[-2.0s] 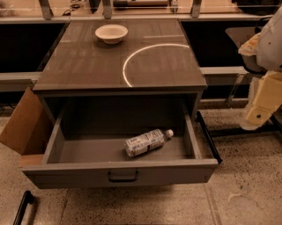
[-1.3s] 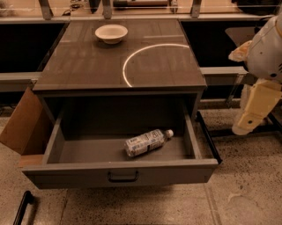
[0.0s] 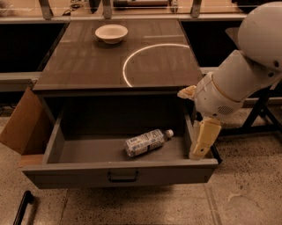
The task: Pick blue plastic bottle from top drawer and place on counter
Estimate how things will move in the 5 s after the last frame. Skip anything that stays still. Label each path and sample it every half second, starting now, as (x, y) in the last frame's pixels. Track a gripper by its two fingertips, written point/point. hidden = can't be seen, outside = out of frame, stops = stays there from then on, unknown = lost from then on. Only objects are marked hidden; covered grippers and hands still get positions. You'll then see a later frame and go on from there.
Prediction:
robot gripper with yellow fingers: (178, 94)/(194, 158) (170, 101)/(186, 159) (165, 105)/(181, 158) (161, 106)/(178, 157) (157, 108)/(175, 156) (154, 108)/(171, 154) (152, 108)/(169, 153) (149, 109)/(166, 153) (147, 110)/(164, 153) (143, 113)/(159, 156) (141, 116)/(157, 158)

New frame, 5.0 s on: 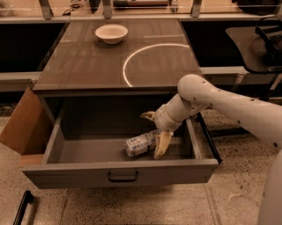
clear plastic bottle with blue and white label: (148, 142) (148, 142) (148, 142) (150, 140) (158, 134) (166, 126) (172, 120) (180, 106) (185, 95) (187, 86) (185, 76)
robot gripper with yellow fingers: (141, 116)/(157, 158) (139, 123)/(152, 156) (139, 133)/(148, 150) (141, 131)/(150, 148) (149, 125)/(157, 142) (158, 117)/(166, 135) (163, 110)/(172, 130) (171, 95)/(178, 116) (175, 84)/(181, 105) (177, 74)/(180, 96) (177, 64)/(178, 85)

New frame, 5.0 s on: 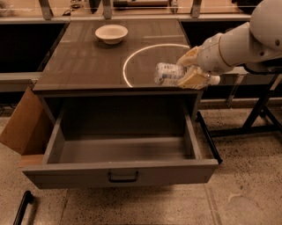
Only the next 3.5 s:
clear plastic bottle with blue and white label: (185, 76) (181, 62) (175, 55) (170, 54) (167, 54) (166, 52) (164, 52) (161, 53)
robot gripper with yellow fingers: (177, 64)/(178, 85) (175, 48)/(174, 69) (170, 42)/(168, 62) (165, 42)/(162, 60) (162, 43)/(159, 60) (161, 41)/(158, 57) (161, 39)/(157, 56) (169, 29)/(160, 65)

